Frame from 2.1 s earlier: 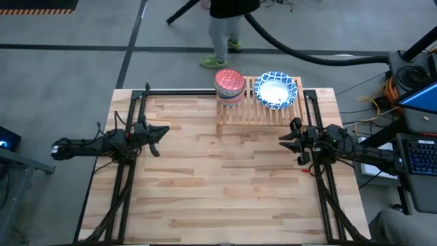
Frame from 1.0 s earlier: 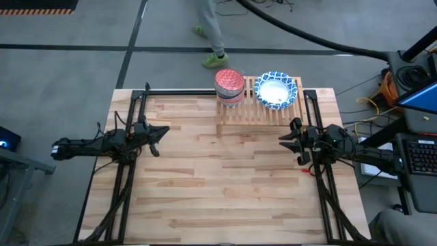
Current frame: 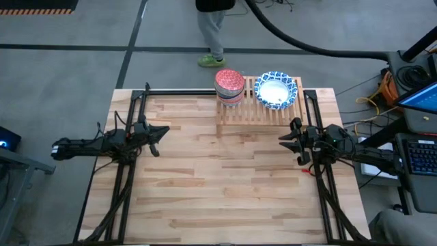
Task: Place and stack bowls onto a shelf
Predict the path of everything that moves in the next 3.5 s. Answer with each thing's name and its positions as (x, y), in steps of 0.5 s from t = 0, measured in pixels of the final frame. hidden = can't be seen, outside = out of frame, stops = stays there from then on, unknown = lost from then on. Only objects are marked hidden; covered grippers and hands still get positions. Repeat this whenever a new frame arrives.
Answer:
orange shop vacuum: (408, 79) (408, 79) (394, 74) (368, 64) (336, 50) (304, 39) (284, 32) (272, 27)

